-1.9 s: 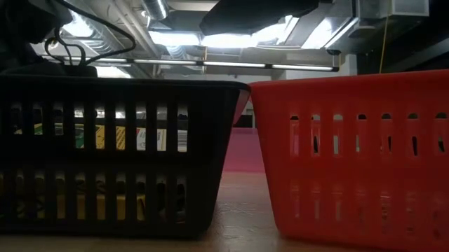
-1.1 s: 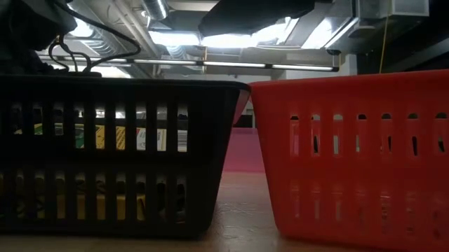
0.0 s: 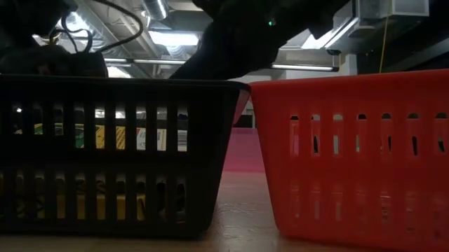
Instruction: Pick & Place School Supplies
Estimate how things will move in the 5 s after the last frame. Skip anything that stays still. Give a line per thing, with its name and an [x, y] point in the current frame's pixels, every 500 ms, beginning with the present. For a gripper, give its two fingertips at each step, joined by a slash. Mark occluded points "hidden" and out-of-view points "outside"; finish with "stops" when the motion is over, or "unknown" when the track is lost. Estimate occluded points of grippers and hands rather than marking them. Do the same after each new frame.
yellow and green Crayola box: hidden hidden hidden hidden hidden hidden [125, 130] [112, 94] [133, 33] [145, 15] [149, 40]
yellow box with barcode: [100, 168] [100, 168] [100, 168] [100, 168] [100, 168] [100, 168] [100, 168] [84, 175] [84, 175] [84, 175] [76, 186]
left gripper: [84, 147]/[53, 147] [84, 157]/[56, 157] [86, 161]/[58, 161] [88, 161]/[60, 161] [87, 162]/[60, 162] [84, 165]/[60, 165] [77, 157]/[53, 157] [63, 133]/[39, 133] [89, 81]/[56, 89] [109, 56]/[67, 65] [112, 34]/[67, 48]
right gripper: [158, 87]/[168, 94] [154, 105]/[168, 112] [163, 127]/[187, 139] [168, 146]/[200, 160] [165, 152]/[198, 167] [158, 157]/[193, 172] [144, 133]/[175, 150] [158, 94]/[189, 109] [181, 30]/[210, 56] [211, 9]/[267, 41] [207, 19]/[277, 54]

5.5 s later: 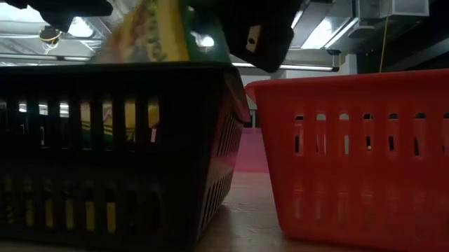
yellow and green Crayola box: [151, 74] [95, 190] stops
left gripper: [111, 10]/[65, 31] [110, 19]/[63, 36] [74, 46]/[32, 70] outside outside outside outside outside outside [46, 143]/[18, 143] [52, 142]/[28, 142]
right gripper: [193, 35]/[272, 71] [180, 46]/[267, 68] outside outside outside outside outside outside outside outside outside

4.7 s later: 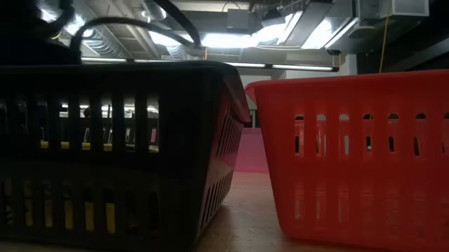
slim red item: hidden hidden [85, 106] [155, 48] [260, 9] [333, 14] [391, 132] [414, 206] stops
left gripper: [46, 143]/[18, 143] [56, 141]/[35, 141] [76, 118]/[61, 119] [155, 44]/[139, 47] [259, 2]/[243, 5] [332, 3]/[320, 6] [324, 25]/[304, 28] [226, 72]/[196, 74] [149, 116]/[114, 116] [152, 137]/[114, 137] [156, 148]/[118, 148]

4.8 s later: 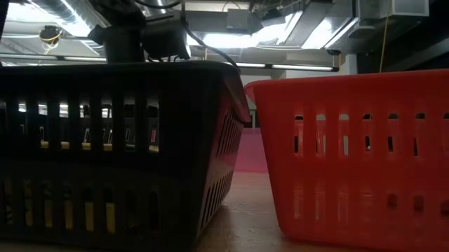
red rectangular case: hidden hidden hidden hidden hidden [189, 88] [274, 33] [349, 52] [396, 200] stops
pink translucent bin: [244, 150] [245, 149] [246, 149] [250, 138] [250, 149] stops
left gripper: [154, 143]/[116, 143] [157, 155]/[122, 155] [161, 165]/[128, 165] [161, 167]/[138, 167] [161, 143]/[144, 143] [199, 84]/[181, 88] [291, 24]/[270, 35] [349, 6]/[327, 16] [345, 27]/[319, 34] [289, 77]/[263, 81] [232, 127]/[208, 127]

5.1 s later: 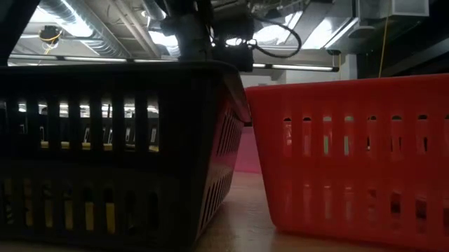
left gripper: [221, 137]/[196, 137] [228, 147]/[203, 147] [224, 140]/[203, 140] [225, 139]/[204, 139] [231, 129]/[211, 129] [244, 94]/[228, 92] [258, 39]/[246, 34] [238, 29]/[224, 25] outside outside outside
right gripper: outside outside outside outside outside outside outside outside outside [394, 56]/[417, 54] [391, 115]/[419, 115]

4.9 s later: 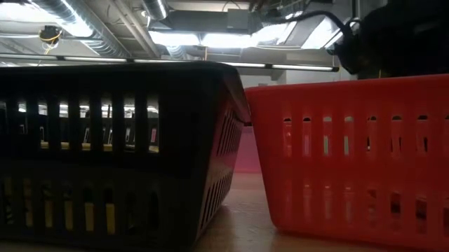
right gripper: [389, 112]/[417, 112] [396, 126]/[424, 126] [403, 140]/[431, 140] [406, 153]/[434, 153] [403, 150]/[431, 150] [403, 147]/[431, 147] [402, 148]/[430, 148] [399, 148]/[427, 148] [396, 147]/[424, 147] [391, 148]/[419, 148] [386, 150]/[414, 150]

